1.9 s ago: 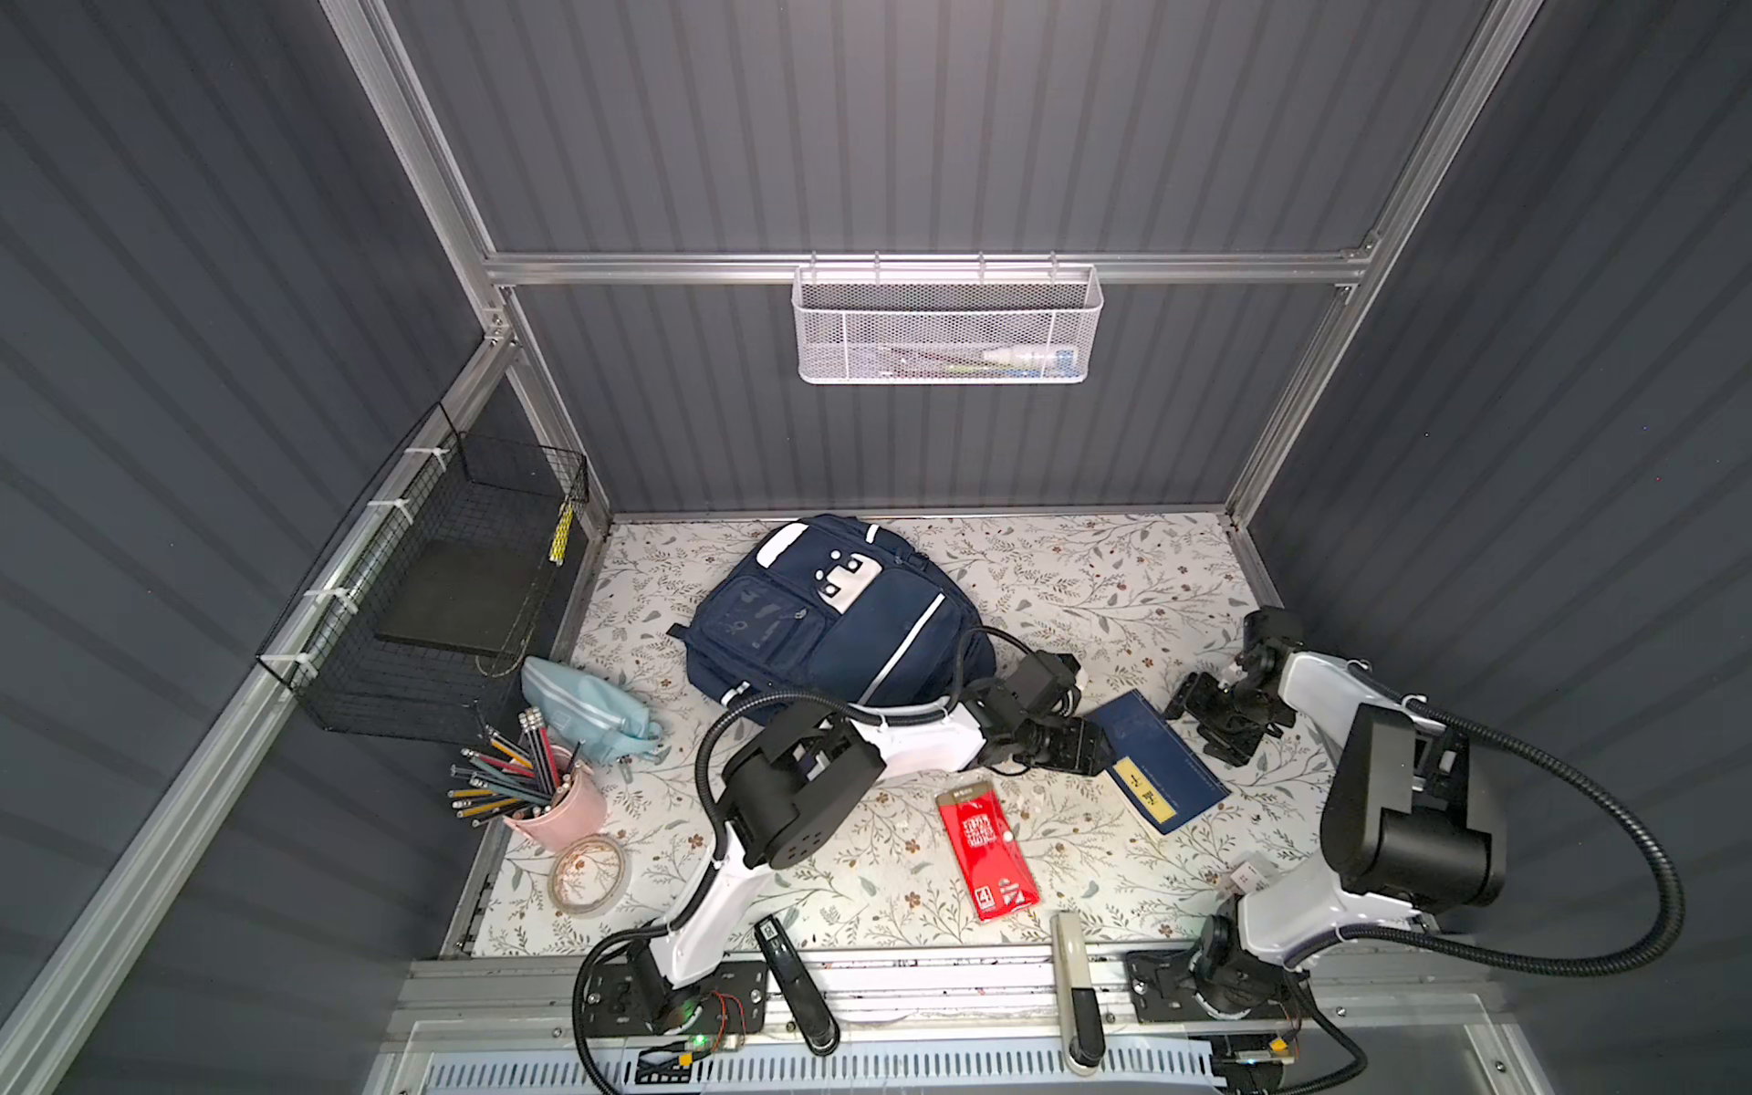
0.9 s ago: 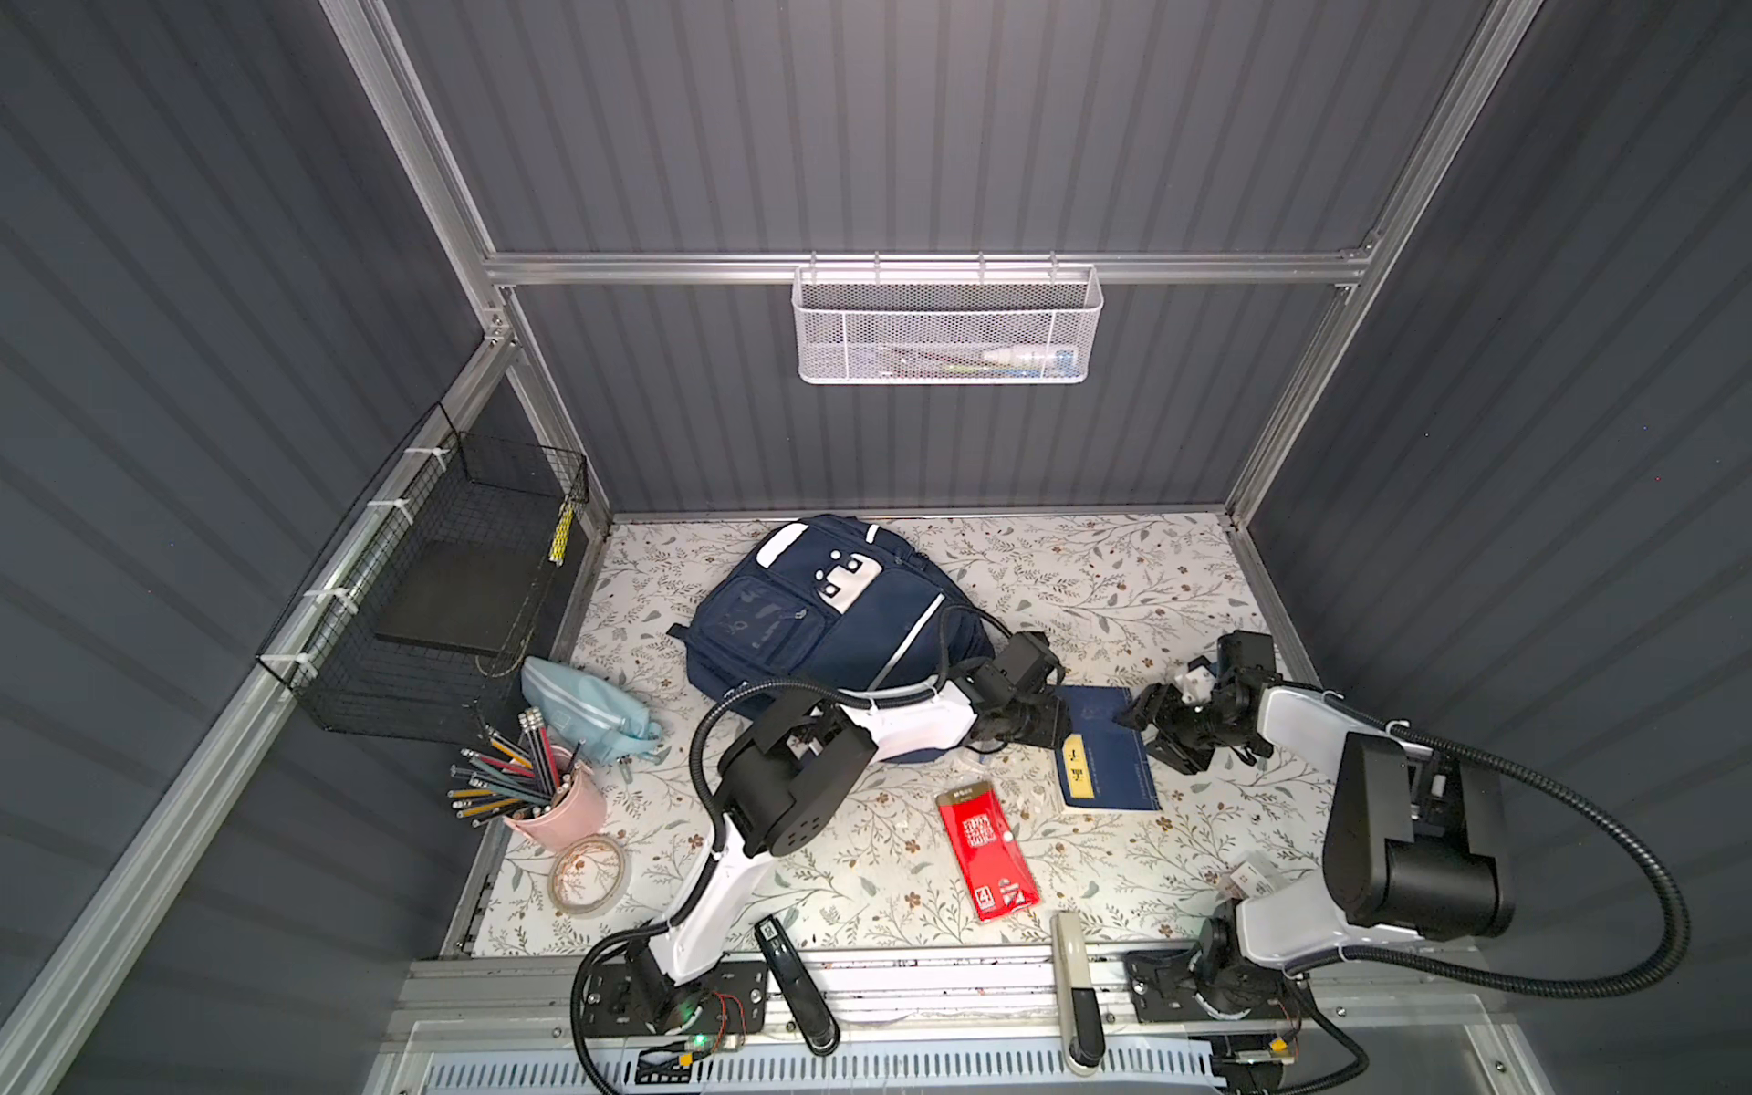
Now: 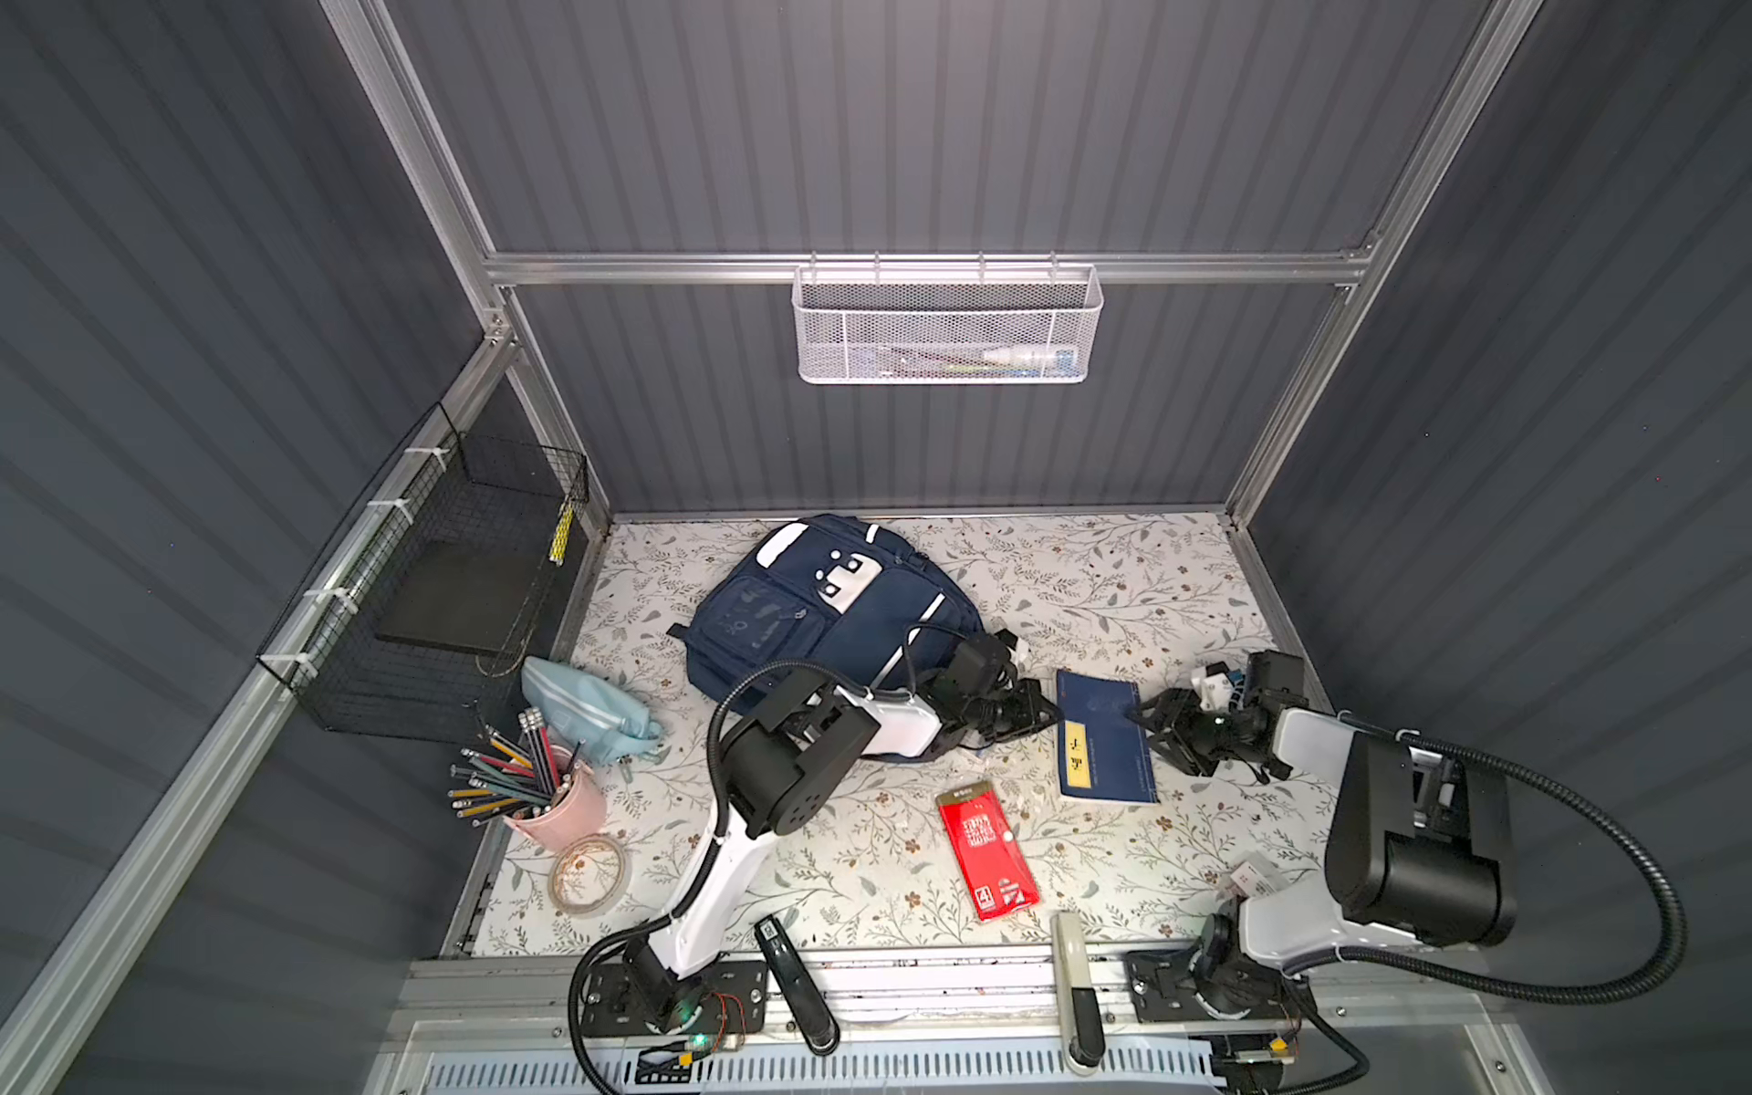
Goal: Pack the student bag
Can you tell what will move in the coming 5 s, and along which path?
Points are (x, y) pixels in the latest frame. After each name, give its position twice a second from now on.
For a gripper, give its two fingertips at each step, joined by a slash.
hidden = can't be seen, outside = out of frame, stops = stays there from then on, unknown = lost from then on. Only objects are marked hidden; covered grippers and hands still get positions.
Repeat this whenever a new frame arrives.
blue notebook with yellow label: (1103, 736) (1090, 725) (1095, 724) (1116, 700) (1125, 675) (1074, 676) (980, 679) hidden hidden hidden hidden
robot's left gripper: (1063, 720)/(1064, 720) (1051, 711)/(1054, 710) (1052, 714)/(1055, 713) (1039, 711)/(1074, 714) (951, 613)/(978, 620) (936, 701)/(936, 701) (927, 608)/(927, 609) (914, 589)/(914, 589) (916, 588)/(917, 588) (923, 609)/(924, 609) (927, 634)/(987, 647)
robot's right gripper: (1124, 715)/(1143, 742) (1123, 710)/(1135, 730) (1094, 710)/(1100, 726) (1122, 699)/(1124, 703) (1131, 669)/(1133, 672) (1101, 670)/(1103, 673) (986, 672)/(988, 675) (895, 603)/(897, 606) (840, 599)/(843, 603) (900, 621)/(916, 639) (993, 680)/(1024, 689)

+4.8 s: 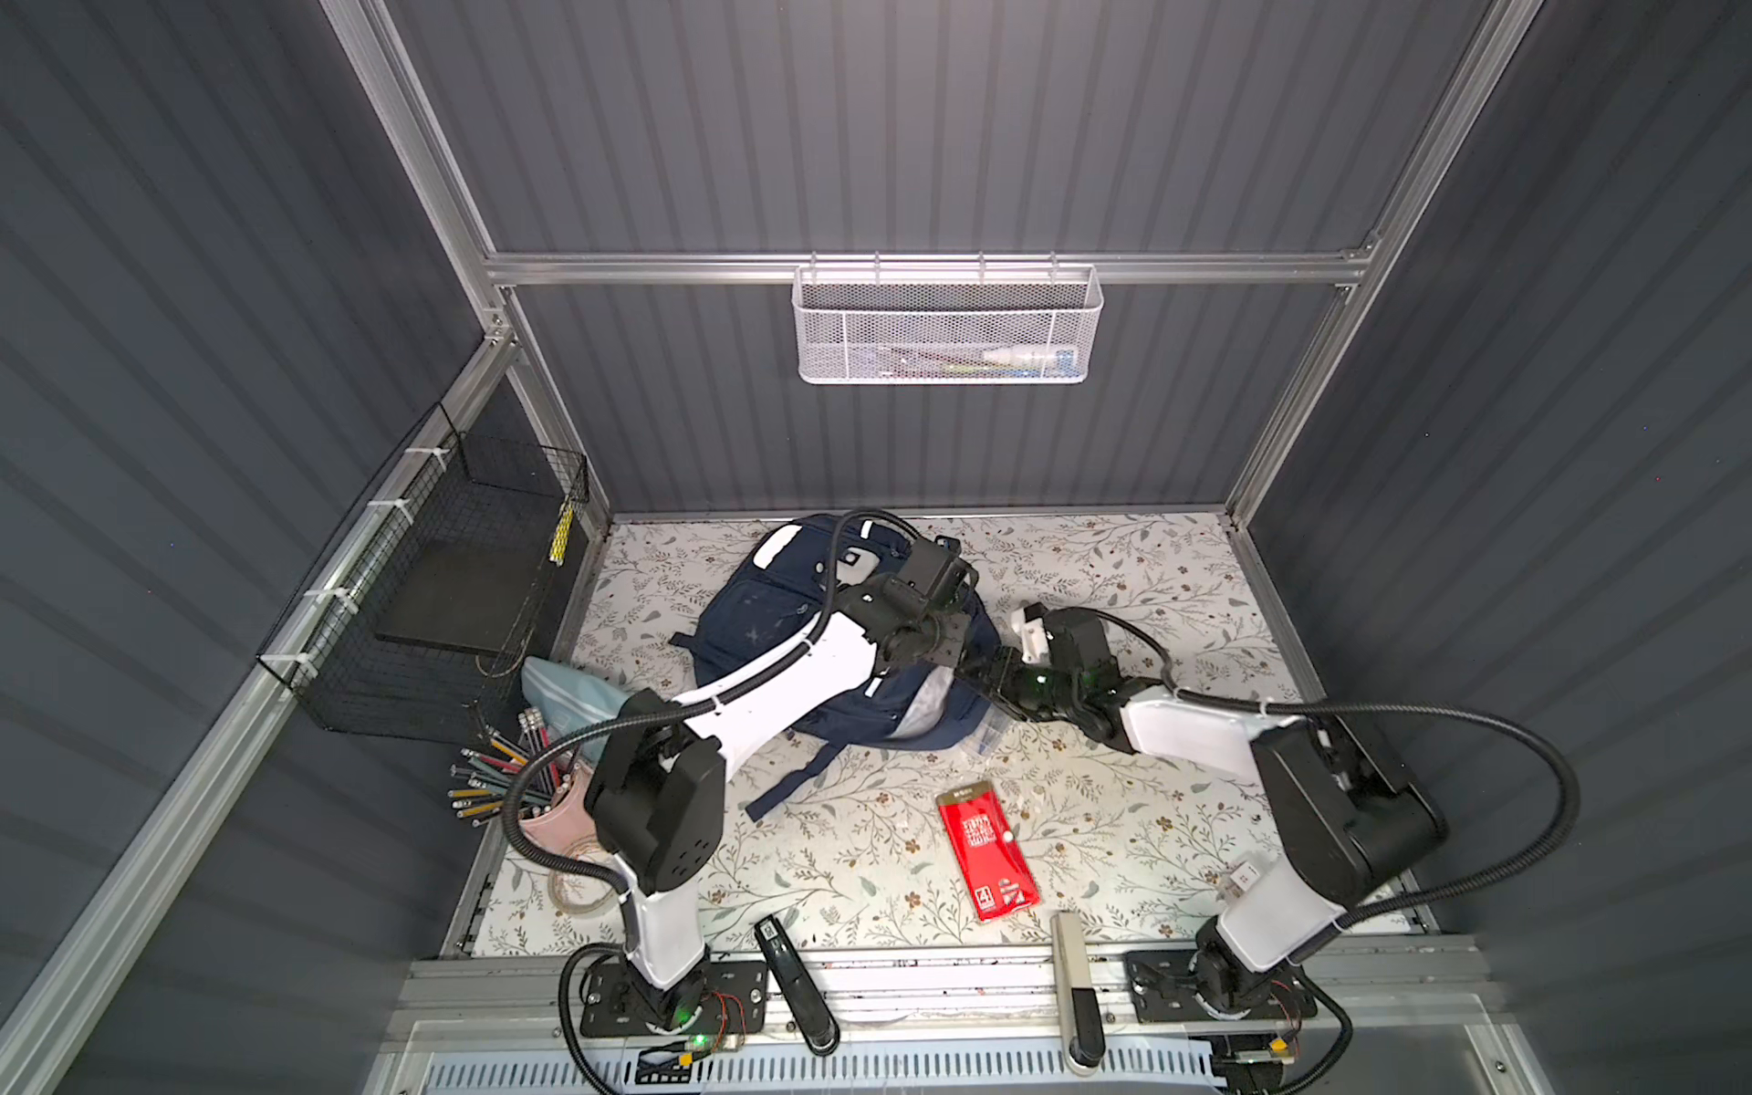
navy backpack: (840, 632) (843, 632) (843, 631) (843, 630) (865, 630) (876, 630) (880, 632) (878, 630) (888, 632) stops
robot's left gripper: (937, 629)/(947, 631) (887, 651)/(950, 654) (787, 741)/(833, 716) (772, 724)/(794, 710) (831, 709)/(832, 709) (849, 702)/(850, 701) (856, 710)/(857, 709) (837, 715)/(838, 713) (862, 699)/(863, 698) (867, 698)/(871, 691) (861, 724)/(882, 698)
robot's right gripper: (954, 672)/(975, 687) (1010, 705)/(1060, 702) (916, 770)/(964, 752) (836, 795)/(879, 772) (826, 779)/(862, 758) (834, 733)/(862, 717) (857, 738)/(861, 736) (924, 736)/(925, 735) (840, 734)/(871, 715) (865, 717)/(868, 715) (868, 740)/(870, 739)

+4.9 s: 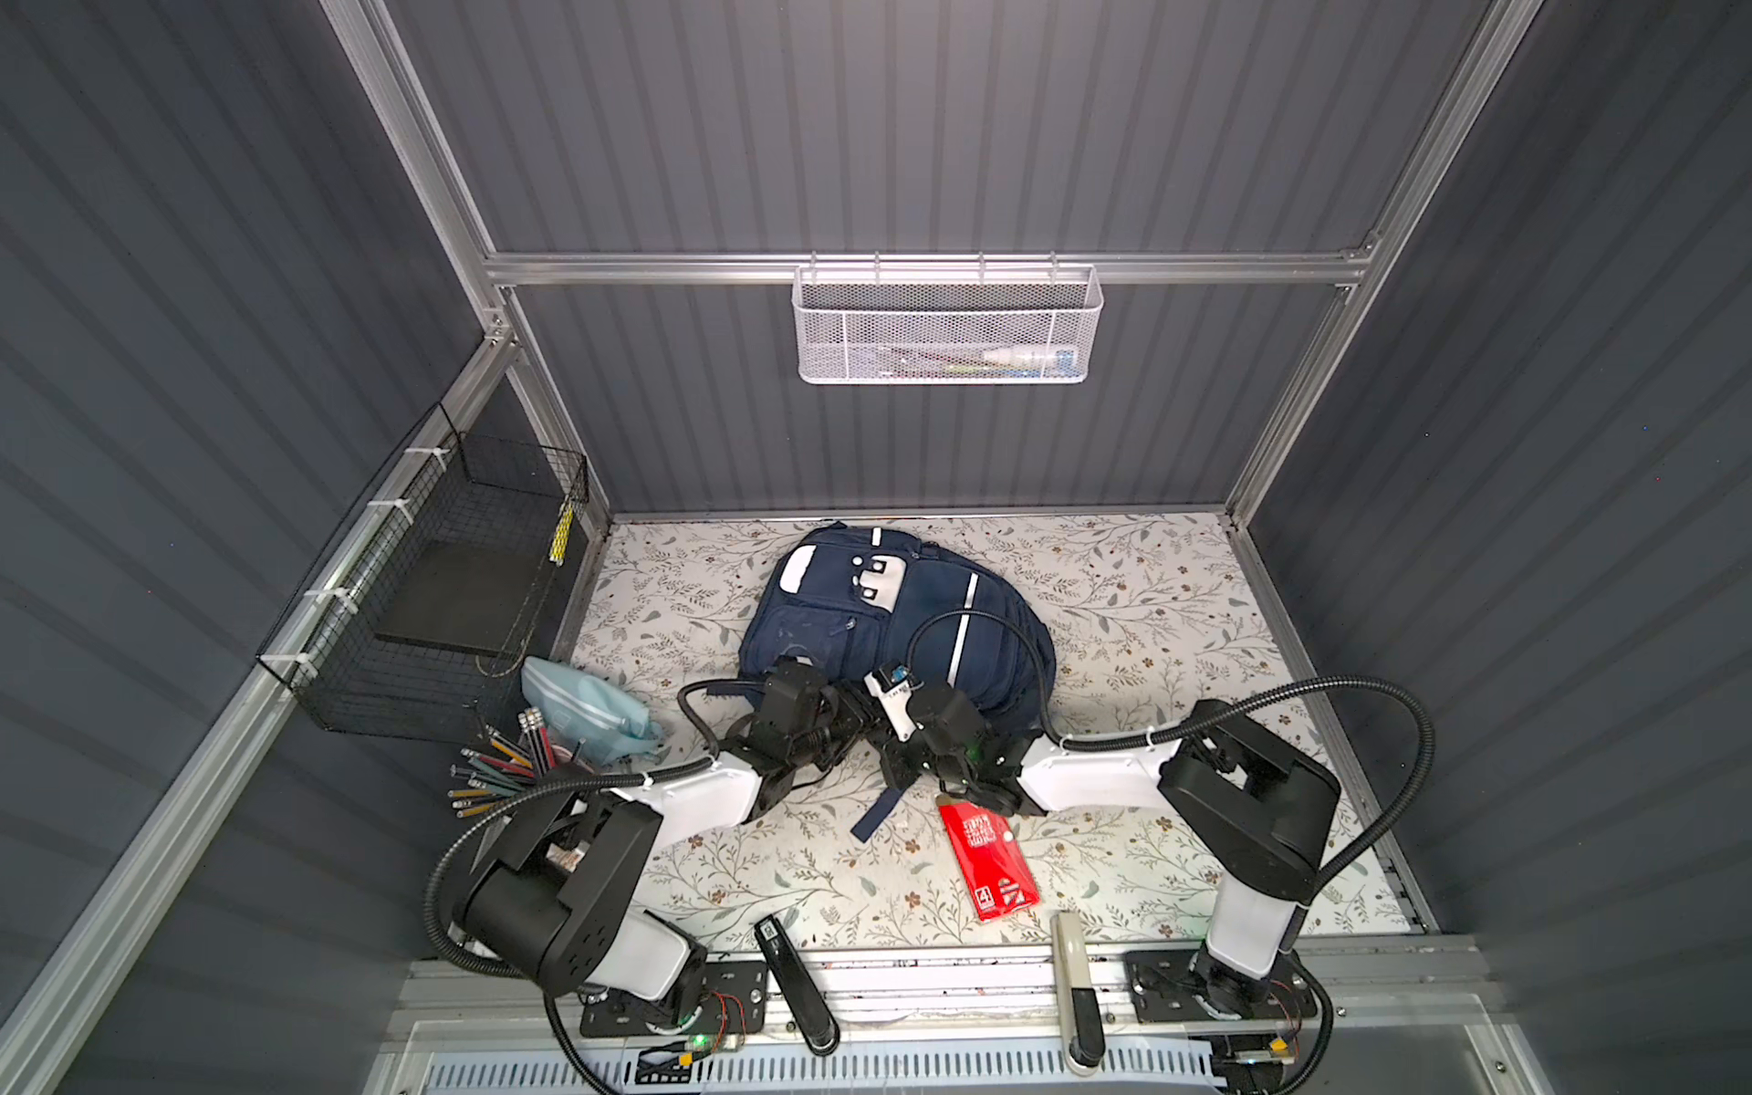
navy backpack: (895, 632) (898, 632) (876, 630) (857, 621) (838, 632) (841, 634) (843, 635) (834, 641) (829, 654) (867, 644) (881, 639)
robot's left gripper: (861, 722)/(882, 695) (880, 704)/(882, 702) (852, 703)/(854, 701) (800, 689)/(817, 673) (803, 736)/(833, 705) (837, 725)/(839, 722) (842, 759)/(865, 721) (842, 734)/(842, 733) (809, 754)/(810, 753) (755, 706)/(784, 676) (826, 753)/(853, 722)
robot's right gripper: (866, 737)/(868, 735) (889, 739)/(892, 737) (976, 719)/(978, 718) (961, 718)/(964, 717) (844, 752)/(847, 751) (872, 756)/(875, 754) (874, 750)/(877, 748) (921, 738)/(923, 737) (975, 706)/(978, 705) (889, 759)/(892, 758) (850, 772)/(852, 770)

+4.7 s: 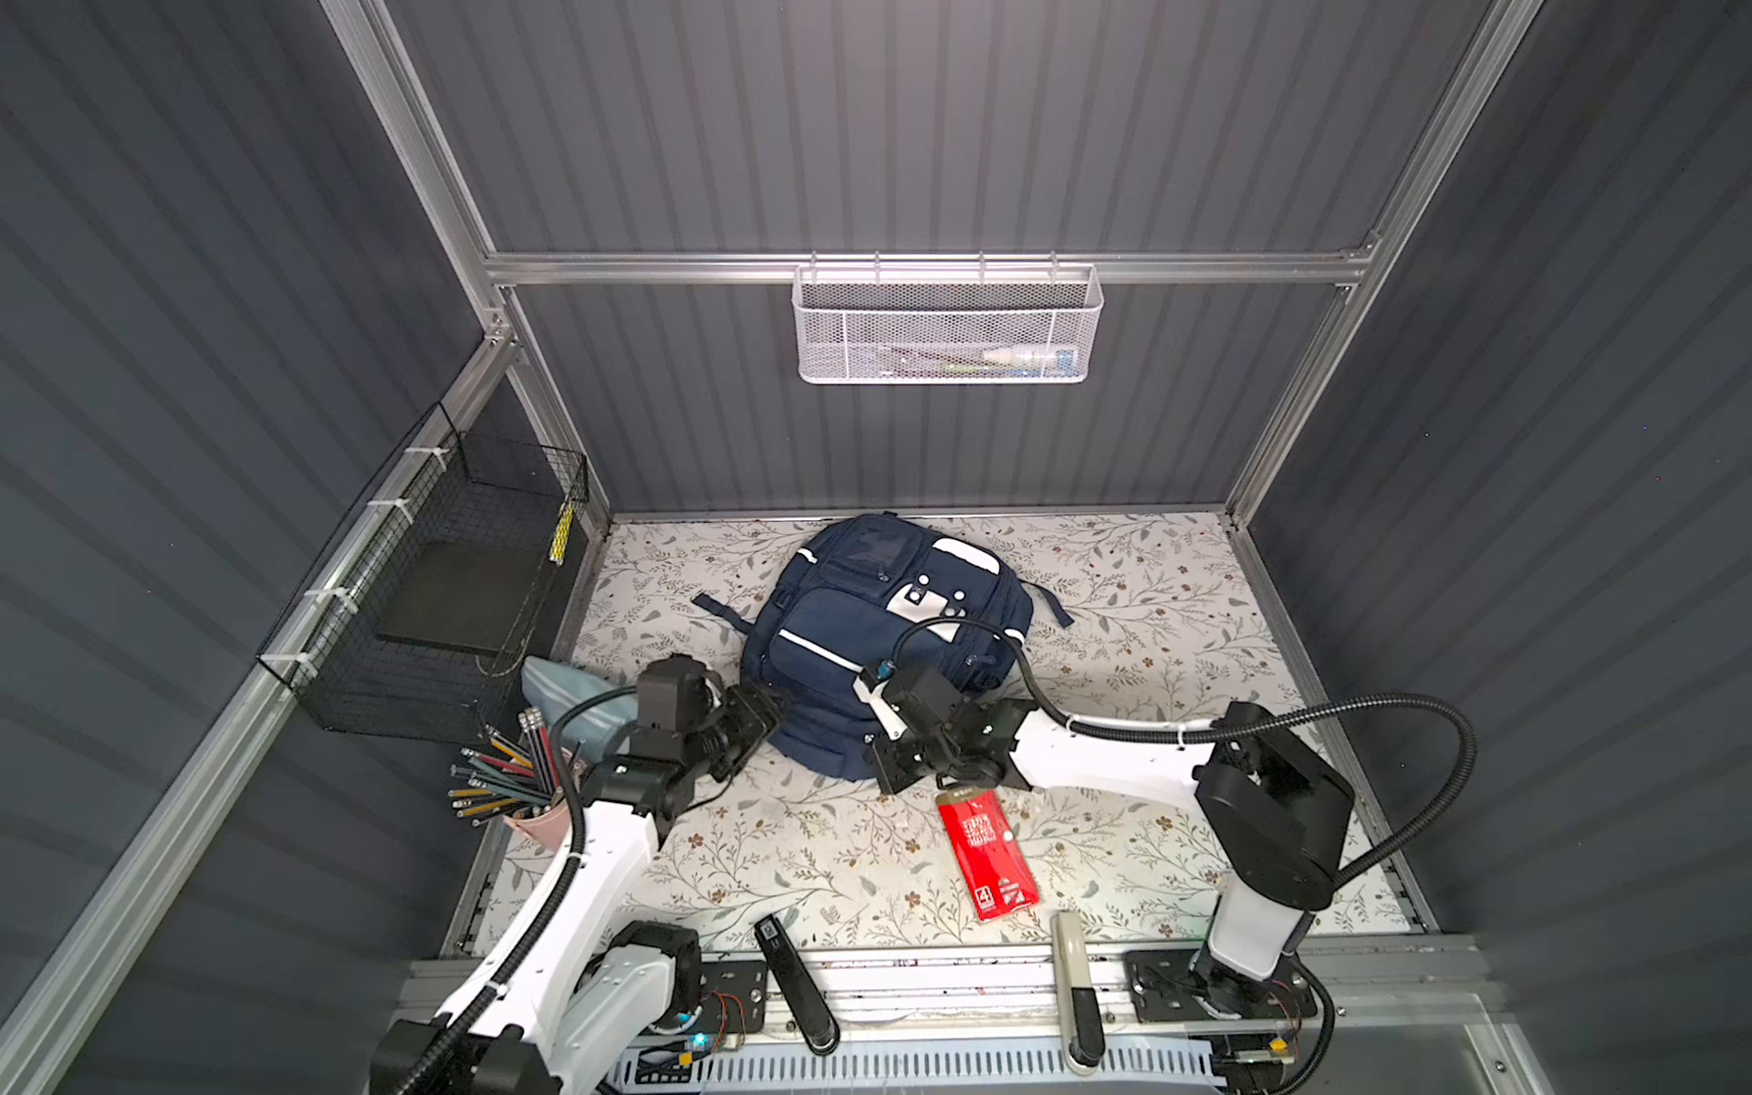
robot's left gripper: (767, 730)/(793, 699) (842, 734)/(842, 733) (808, 725)/(809, 725) (757, 714)/(773, 701) (831, 699)/(861, 683) (795, 702)/(824, 687) (817, 672)/(845, 661) (846, 710)/(870, 701) (872, 710)/(905, 704) (881, 695)/(904, 693) (863, 692)/(865, 692)
robot's right gripper: (864, 761)/(867, 760) (867, 769)/(870, 767) (977, 711)/(980, 711) (974, 711)/(1011, 697) (975, 648)/(1001, 609) (946, 726)/(956, 684) (950, 684)/(958, 642) (929, 668)/(930, 658) (926, 674)/(926, 668) stops

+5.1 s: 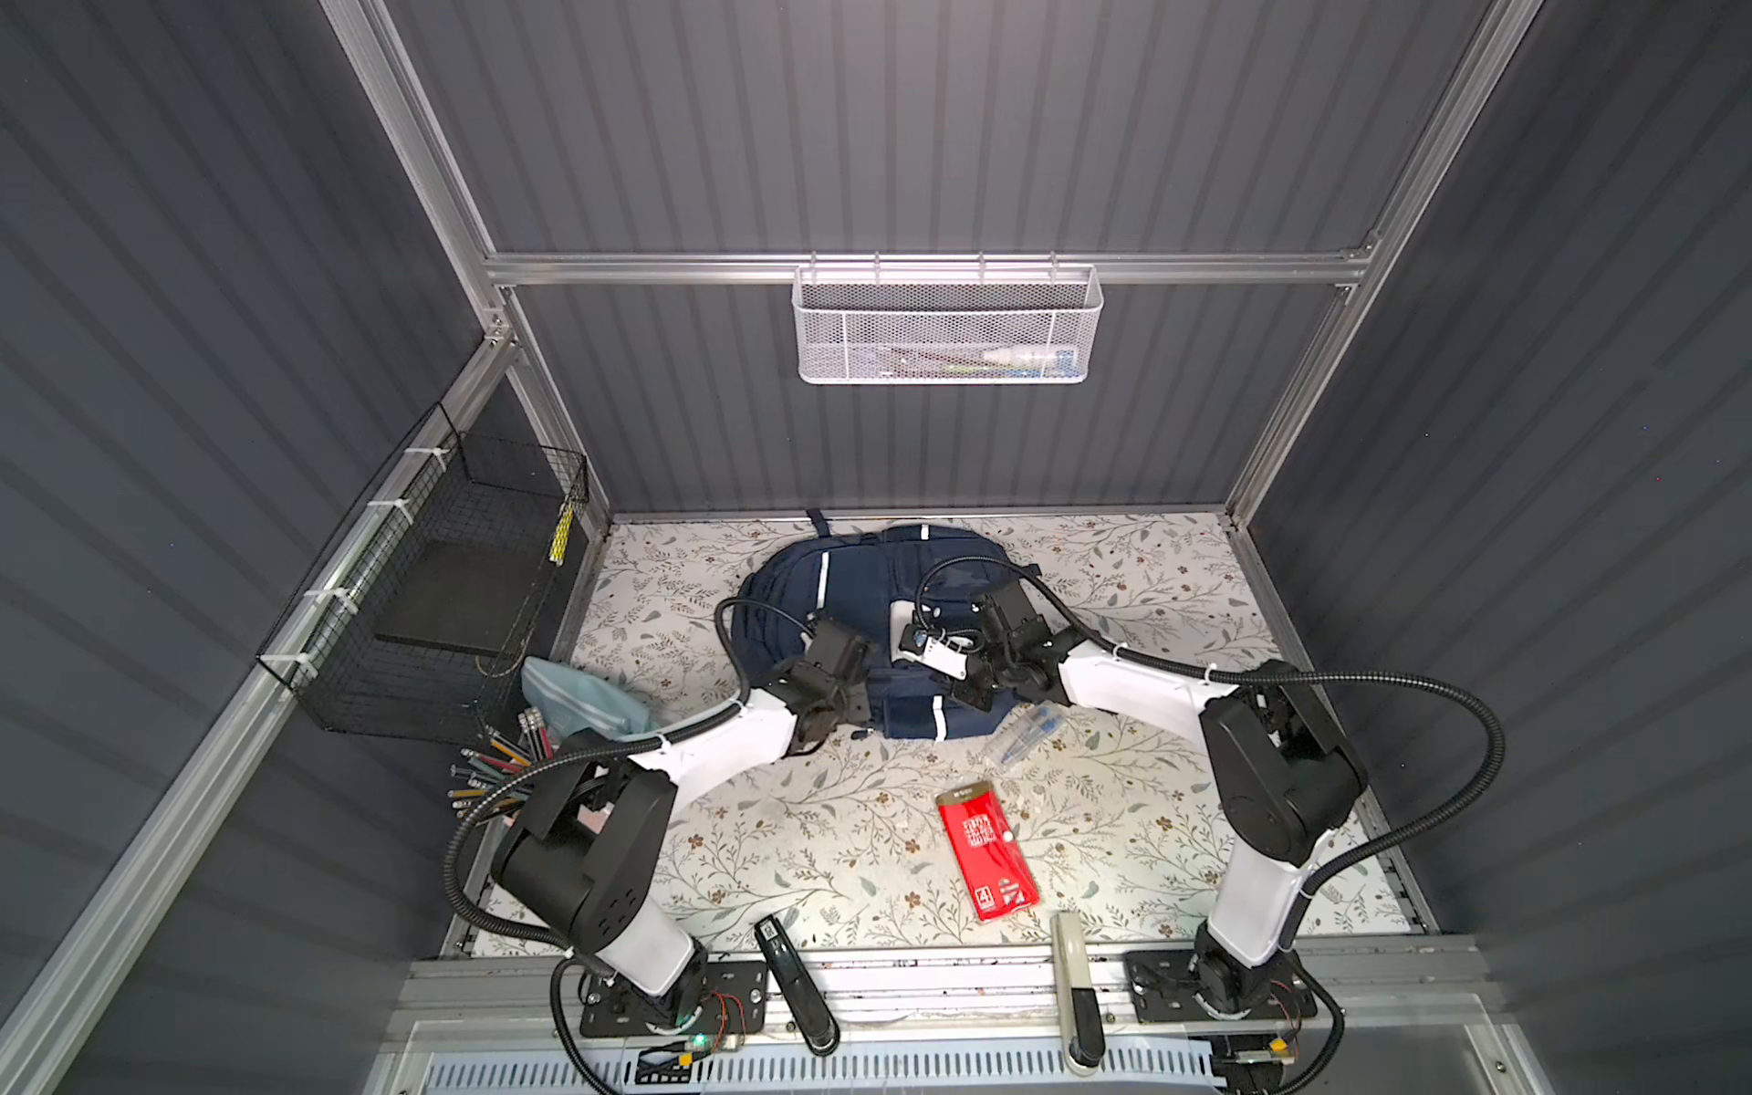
navy backpack: (884, 627) (892, 624) (901, 626) (910, 626) (920, 624) (900, 643) (892, 654) (913, 648) (902, 635) (903, 632) (912, 649)
clear plastic pen case: (1029, 734) (1029, 736) hidden hidden (1026, 753) hidden hidden hidden (1051, 747) hidden (1048, 766)
robot's left gripper: (839, 692)/(841, 692) (823, 682)/(825, 682) (851, 693)/(853, 693) (796, 677)/(798, 676) (811, 662)/(812, 661) (891, 715)/(893, 715) (890, 721)/(892, 721) (814, 688)/(815, 687) (855, 680)/(857, 679) (902, 702)/(904, 702) (822, 679)/(823, 678)
robot's right gripper: (933, 678)/(934, 673) (966, 675)/(981, 643) (881, 699)/(892, 666) (900, 690)/(900, 687) (921, 673)/(922, 669) (900, 710)/(913, 666) (912, 708)/(915, 695) (945, 682)/(946, 678) (956, 665)/(975, 630) (917, 712)/(926, 683) (925, 713)/(925, 709)

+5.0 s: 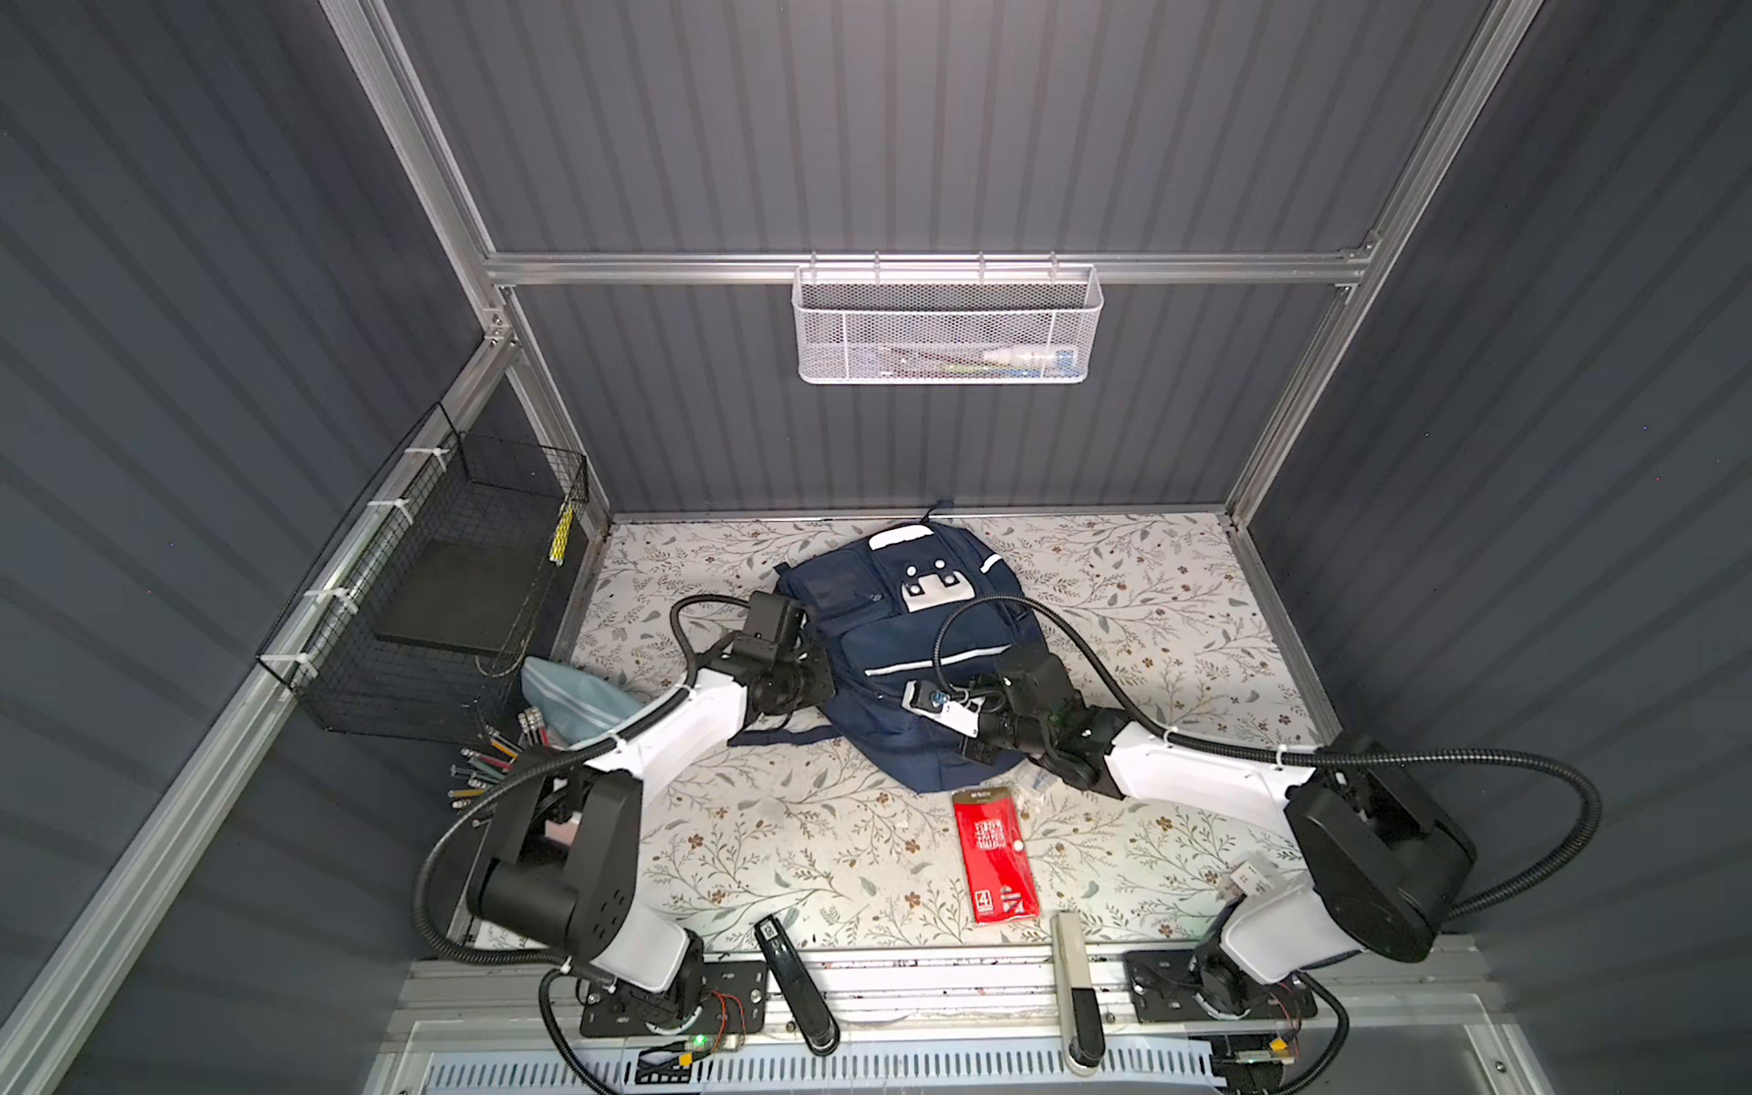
light blue pencil pouch: (588, 712) (588, 712) (588, 712) (584, 703) (580, 694) (576, 690) (575, 688) (628, 694) (695, 704) (761, 713) (779, 719)
robot's left gripper: (822, 679)/(823, 678) (797, 660)/(813, 654) (672, 705)/(734, 683) (654, 692)/(717, 676) (605, 681)/(669, 664) (575, 699)/(636, 682) (596, 712)/(610, 707) (774, 688)/(774, 688) (797, 714)/(833, 701) (687, 665)/(731, 640) (704, 692)/(749, 671)
robot's right gripper: (925, 713)/(925, 709) (940, 704)/(949, 674) (930, 681)/(955, 643) (921, 707)/(944, 668) (912, 717)/(933, 679) (909, 732)/(929, 696) (908, 733)/(928, 697) (901, 720)/(925, 686) (860, 715)/(891, 701) (796, 716)/(830, 700) (788, 714)/(794, 711)

